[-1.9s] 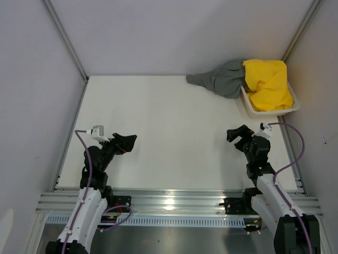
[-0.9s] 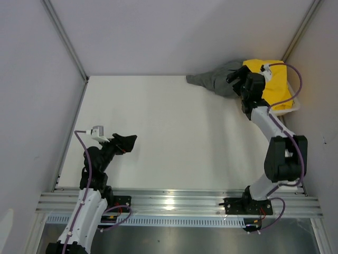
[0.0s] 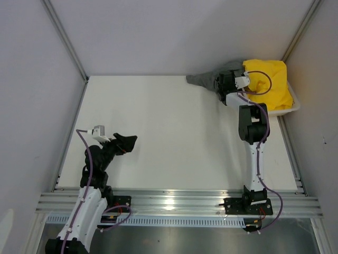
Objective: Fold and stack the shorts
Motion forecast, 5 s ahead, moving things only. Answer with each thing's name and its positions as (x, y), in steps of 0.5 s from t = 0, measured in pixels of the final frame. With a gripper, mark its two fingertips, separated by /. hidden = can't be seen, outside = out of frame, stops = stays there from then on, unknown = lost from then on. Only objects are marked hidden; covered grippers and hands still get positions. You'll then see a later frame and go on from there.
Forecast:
grey shorts: (222, 79) (218, 74) (208, 64) (196, 87) (185, 123) (177, 147) (177, 147) (177, 147) (177, 147) (177, 147) (180, 146)
robot's left gripper: (123, 139)/(135, 136) (123, 138)/(135, 136) (123, 138)/(135, 136) (123, 138)/(135, 136) (123, 138)/(135, 136) (124, 138)/(136, 137) (128, 139)/(140, 138) (132, 140)/(143, 139) stops
robot's right gripper: (222, 79)/(228, 90) (224, 73)/(224, 73) (225, 26)/(225, 26) (210, 79)/(210, 79) (175, 126)/(191, 127) (202, 128)/(218, 132) (211, 126)/(225, 132) (197, 116)/(207, 121) (192, 113)/(198, 118) (192, 115)/(192, 115) (198, 114)/(198, 114)

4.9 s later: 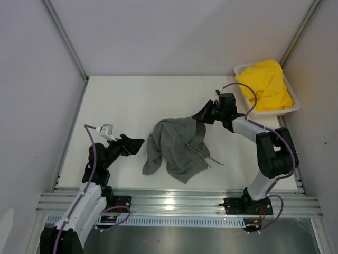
grey shorts: (177, 147) (187, 144) (197, 142) (200, 142) (201, 142) (186, 117) (181, 122) (184, 139) stops
robot's left gripper: (132, 139)/(143, 139) (134, 140)/(146, 140) (143, 136)/(154, 135) (155, 131)/(164, 125) (168, 132)/(168, 132) (150, 82)/(150, 82) (122, 142)/(132, 136) (121, 147)/(135, 140) (124, 148)/(139, 142) (126, 149)/(138, 143) (132, 146)/(142, 142)
robot's right gripper: (194, 117)/(194, 117) (220, 110)/(220, 110) (220, 116)/(220, 116) (220, 116)/(220, 116) (220, 116)/(220, 116) (218, 91)/(218, 91) (216, 141)/(216, 141) (214, 151)/(219, 152) (216, 156)/(217, 156) stops

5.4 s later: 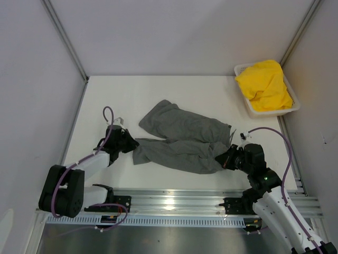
grey shorts: (184, 140) (178, 122) (166, 130) (168, 151) (178, 168) (181, 131) (181, 116) stops
robot's left gripper: (138, 143)/(138, 143) (127, 120)/(127, 120) (77, 96)/(77, 96) (65, 100)/(65, 100) (123, 134)/(123, 134) (121, 97)/(132, 87) (129, 115)/(141, 107) (148, 141)/(162, 137) (150, 151)/(165, 147) (160, 152)/(174, 150) (169, 154)/(172, 153)
robot's right gripper: (216, 158)/(216, 158) (216, 130)/(216, 130) (233, 110)/(233, 110) (233, 113)/(233, 113) (209, 131)/(209, 131) (200, 72)/(210, 78) (215, 97)/(225, 101) (230, 120)/(237, 124) (225, 119)/(232, 124) (226, 117)/(226, 117) (225, 116)/(225, 116)

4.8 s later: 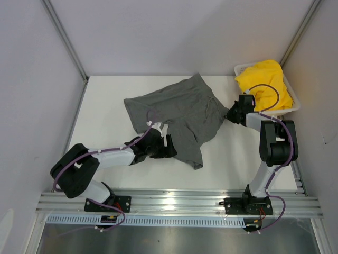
grey shorts: (180, 114) (180, 114) (175, 117) (175, 119) (175, 119) (175, 119) (175, 119) (175, 119) (173, 122) stops
robot's left gripper: (163, 153)/(176, 153) (170, 152)/(170, 152) (144, 144)/(144, 144) (127, 148)/(144, 145) (156, 160)/(172, 168) (162, 170)/(174, 181) (167, 168)/(176, 176) (170, 173)/(175, 177) (169, 181)/(169, 181) (166, 184)/(166, 184) (166, 184)/(166, 184)

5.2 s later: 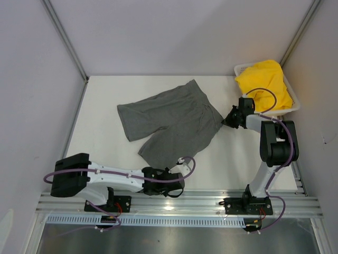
grey shorts: (173, 124) (177, 128) (177, 128) (177, 128) (177, 128) (177, 128) (177, 130) (179, 130) (182, 126) (182, 122) (179, 115)
robot's left gripper: (167, 184)/(167, 184) (170, 185)/(170, 185) (170, 187)/(170, 187) (169, 186)/(169, 186) (169, 186)/(169, 186) (169, 186)/(169, 186) (168, 186)/(168, 186) (169, 191)/(169, 191) (158, 152)/(158, 152) (147, 128)/(147, 128) (145, 111)/(145, 111)
robot's right gripper: (223, 123)/(223, 123) (226, 120)/(228, 121) (217, 117)/(225, 119) (224, 122)/(230, 126) (230, 130)/(232, 132) (227, 127)/(230, 130) (224, 126)/(225, 127) (235, 132)/(235, 132) (239, 116)/(239, 116) (231, 97)/(231, 97) (225, 81)/(225, 81)

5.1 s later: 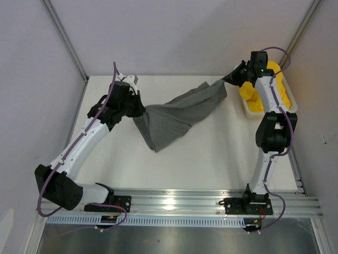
grey shorts: (179, 114) (177, 113) (175, 111) (173, 110) (173, 109) (173, 109) (173, 109) (172, 108) (172, 109) (175, 118) (181, 133)
robot's left gripper: (145, 110)/(145, 110) (138, 108)/(138, 108) (135, 114)/(135, 114) (123, 127)/(135, 122) (126, 115)/(141, 111) (152, 129)/(168, 133) (154, 134)/(169, 140) (158, 138)/(171, 147) (161, 141)/(161, 141) (153, 147)/(153, 147) (156, 169)/(156, 169)
robot's right gripper: (224, 80)/(224, 80) (214, 77)/(214, 77) (199, 70)/(199, 70) (193, 66)/(200, 76) (203, 66)/(213, 73) (206, 81)/(216, 88) (203, 88)/(209, 92) (204, 86)/(205, 87) (204, 87)/(205, 88) (213, 100)/(214, 101) (222, 123)/(223, 124)

